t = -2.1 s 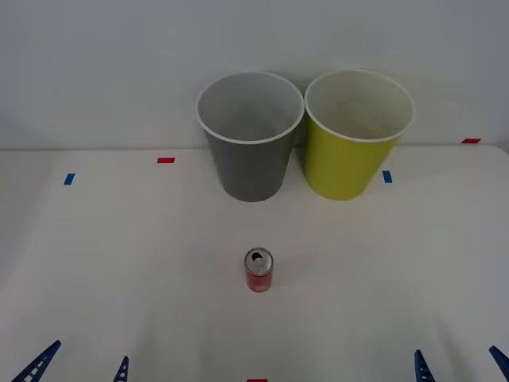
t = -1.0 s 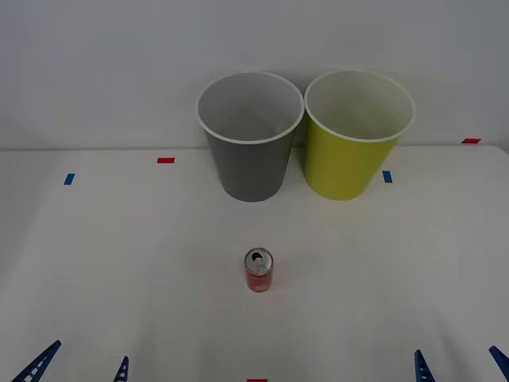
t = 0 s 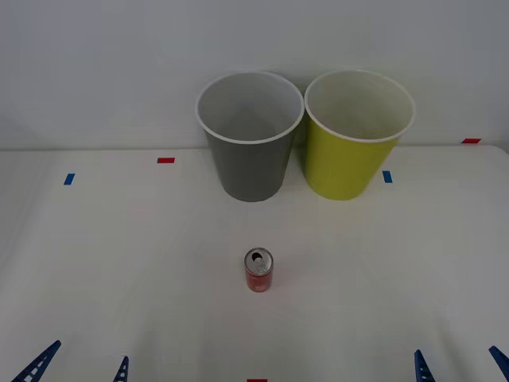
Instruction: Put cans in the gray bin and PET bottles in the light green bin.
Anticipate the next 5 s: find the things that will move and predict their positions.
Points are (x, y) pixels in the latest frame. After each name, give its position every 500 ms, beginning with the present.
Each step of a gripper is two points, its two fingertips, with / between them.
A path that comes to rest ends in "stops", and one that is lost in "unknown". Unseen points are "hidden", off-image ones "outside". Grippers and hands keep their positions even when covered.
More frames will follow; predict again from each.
robot's left gripper: (123, 360)/(60, 345) (123, 360)/(60, 345) (125, 362)/(63, 347) (151, 353)/(101, 319) (200, 335)/(159, 293) (230, 317)/(192, 276) (256, 301)/(219, 261) (270, 291)/(234, 252) (284, 289)/(249, 250) (288, 283)/(252, 244) (292, 278)/(261, 244)

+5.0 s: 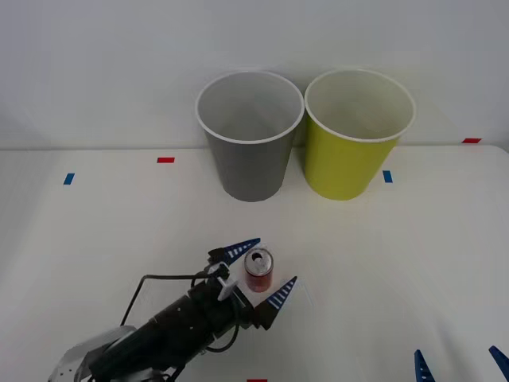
red soda can: (258, 270) (261, 271) (251, 265) (231, 252) (197, 223) (168, 174) (176, 102) (207, 52) (233, 46) (260, 40) (270, 60)
robot's left gripper: (292, 278)/(261, 244) (278, 263)/(274, 258) (274, 260)/(273, 258) (241, 240)/(240, 239) (210, 214)/(209, 212) (183, 159)/(181, 157) (195, 87)/(193, 86) (233, 28)/(231, 27) (266, 14)/(264, 13) (284, 19)/(282, 18) (279, 26)/(277, 25)

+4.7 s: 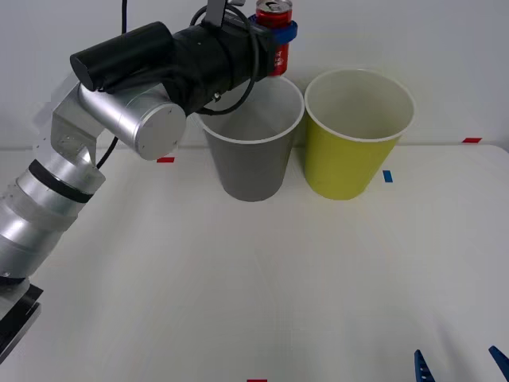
red soda can: (272, 37) (268, 79) (266, 104) hidden hidden hidden hidden hidden hidden hidden hidden
robot's left gripper: (286, 24)/(284, 23) (279, 26)/(273, 24) (294, 43)/(246, 21) (244, 59)/(191, 33) (198, 142)/(145, 116) (181, 215)/(128, 187) (169, 278)/(118, 252) (154, 323)/(99, 303) (134, 362)/(74, 346) (126, 379)/(63, 366) (126, 379)/(63, 366)

